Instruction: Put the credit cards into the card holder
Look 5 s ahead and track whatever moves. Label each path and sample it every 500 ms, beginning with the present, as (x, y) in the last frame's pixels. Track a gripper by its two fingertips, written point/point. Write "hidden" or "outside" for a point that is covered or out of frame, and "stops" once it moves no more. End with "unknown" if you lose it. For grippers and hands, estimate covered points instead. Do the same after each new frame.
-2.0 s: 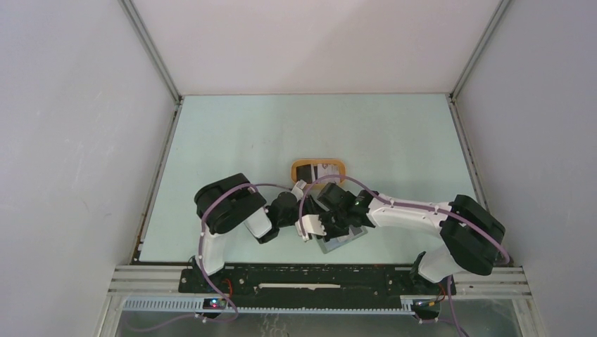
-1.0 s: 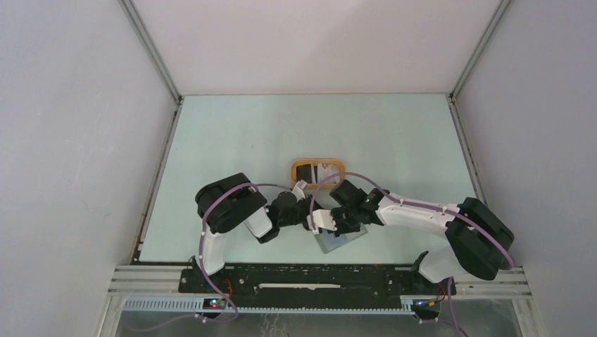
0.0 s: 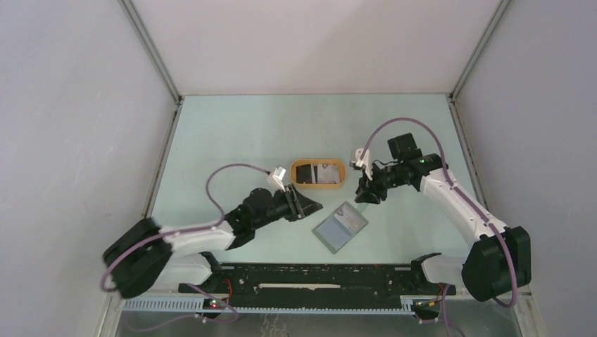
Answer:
grey-green card holder: (340, 227) (340, 227) (340, 227) (340, 227) (340, 227) (340, 227) (340, 227) (341, 224) (348, 211) stops
robot's left gripper: (316, 206)/(321, 205) (266, 167)/(290, 171) (265, 177)/(285, 178) (279, 196)/(296, 200) (280, 207)/(296, 211) (280, 206)/(296, 210) (281, 206)/(296, 209) (282, 207)/(297, 209) (283, 211)/(298, 212) (283, 209)/(299, 210) (273, 198)/(290, 197)
robot's right gripper: (355, 201)/(355, 194) (347, 162)/(350, 148) (354, 181)/(359, 175) (354, 208)/(360, 201) (362, 203)/(369, 197) (361, 205)/(367, 200) (362, 205)/(363, 205) (362, 200)/(362, 200) (366, 190)/(366, 190) (356, 172)/(362, 167) (309, 165)/(316, 163)

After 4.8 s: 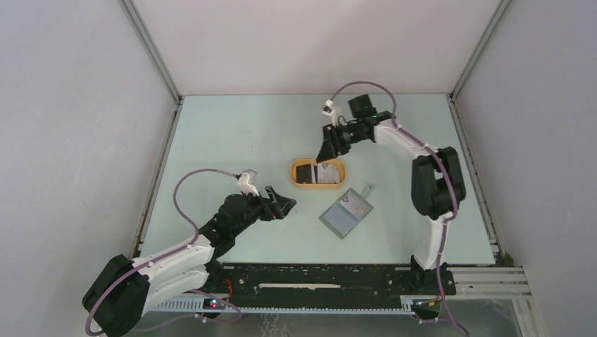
orange credit card with black stripe: hidden hidden hidden hidden hidden (307, 174) (308, 174) (309, 174) (311, 173) (314, 171) (320, 169)
robot's left gripper: (277, 201)/(294, 200) (266, 194)/(283, 190) (272, 190)/(288, 185) (277, 187)/(293, 182) stops
robot's right gripper: (317, 161)/(322, 158) (307, 166)/(317, 165) (303, 169)/(313, 169) (301, 168)/(310, 170) (302, 171)/(309, 174) (299, 170)/(306, 173) (298, 172)/(305, 176) (302, 169)/(308, 172) (307, 171)/(311, 172) (313, 172)/(313, 172) (320, 166)/(320, 166)

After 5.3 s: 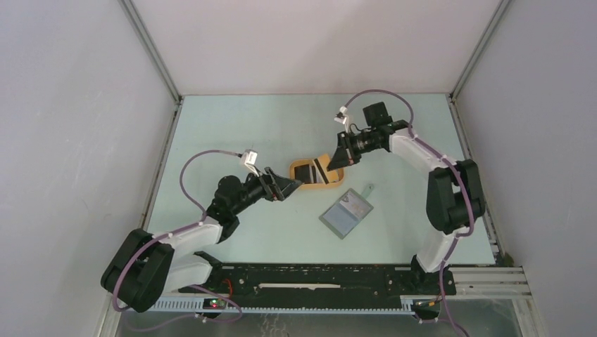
orange credit card with black stripe: (326, 168) (338, 192) (336, 200) (336, 200) (335, 201) (338, 203) (342, 207) (344, 209) (347, 208) (351, 207) (352, 208)
robot's left gripper: (288, 180)/(300, 181) (312, 194)/(320, 202) (329, 207)/(330, 208) (330, 207)/(331, 210) (331, 205)/(331, 206) (332, 208)/(332, 208) (336, 210)/(336, 210) (326, 207)/(330, 210) (319, 226)/(326, 229) stops
robot's right gripper: (328, 169)/(328, 169) (341, 193)/(341, 193) (337, 200)/(337, 200) (337, 199)/(337, 199) (336, 201)/(336, 201) (338, 200)/(336, 197) (338, 196)/(338, 195) (349, 189)/(349, 189) (352, 187)/(352, 187) (350, 192)/(350, 192) (350, 195)/(350, 195)

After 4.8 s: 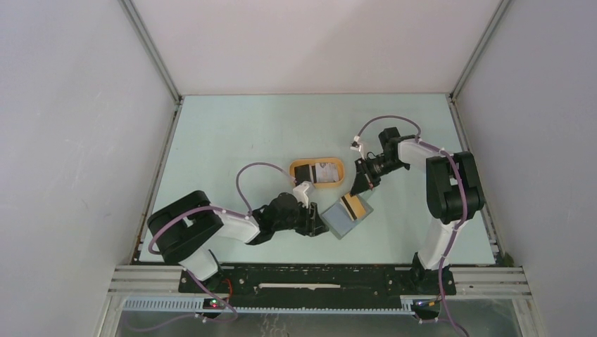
orange credit card with black stripe: (353, 207) (352, 209) (351, 209) (352, 211) (352, 212) (350, 214) (348, 217) stops
robot's right gripper: (350, 194)/(350, 194) (349, 196)/(349, 196) (349, 196)/(349, 196) (351, 199)/(351, 199) (350, 200)/(350, 200) (347, 202)/(347, 202) (344, 204)/(344, 204) (344, 207)/(345, 207) (347, 207)/(350, 206) (349, 206)/(353, 204) (356, 206)/(356, 206)

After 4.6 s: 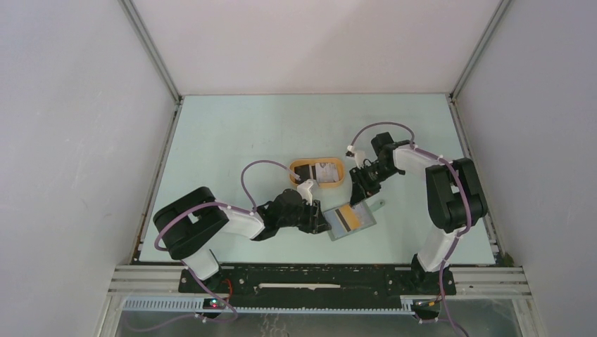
robot's left gripper: (324, 225)/(330, 226) (325, 225)/(331, 227) (326, 225)/(332, 227) (326, 226)/(332, 227) (326, 225)/(332, 227) (326, 225)/(332, 227) (326, 225)/(332, 227) (325, 225)/(332, 227) (324, 224)/(331, 226) (308, 216)/(321, 218) (307, 227)/(320, 225)
robot's right gripper: (351, 204)/(354, 203) (354, 208)/(354, 208) (349, 218)/(349, 218) (352, 214)/(352, 214) (349, 218)/(349, 218) (346, 220)/(346, 220) (344, 220)/(344, 220) (348, 214)/(348, 214) (347, 216)/(347, 216) (357, 204)/(357, 204) (365, 200)/(367, 198)

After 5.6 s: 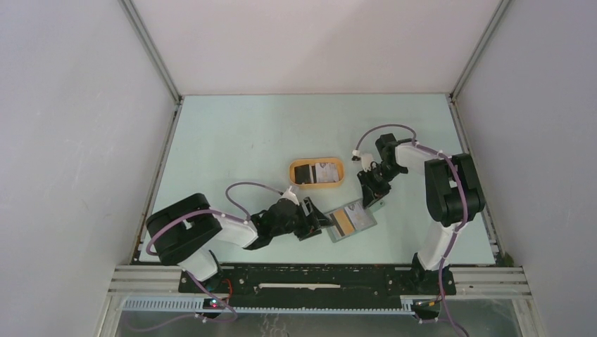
robot's left gripper: (321, 231)/(333, 223) (324, 229)/(335, 222) (321, 227)/(331, 222) (327, 221)/(335, 218) (347, 212)/(355, 209) (350, 212)/(359, 209) (350, 209)/(350, 209) (347, 212)/(347, 212) stops
robot's right gripper: (364, 207)/(367, 205) (362, 209)/(365, 208) (360, 211)/(363, 210) (360, 210)/(363, 209) (358, 210)/(360, 209) (367, 195)/(369, 194) (370, 181)/(380, 170) (374, 199)/(382, 195) (376, 204)/(380, 203) stops

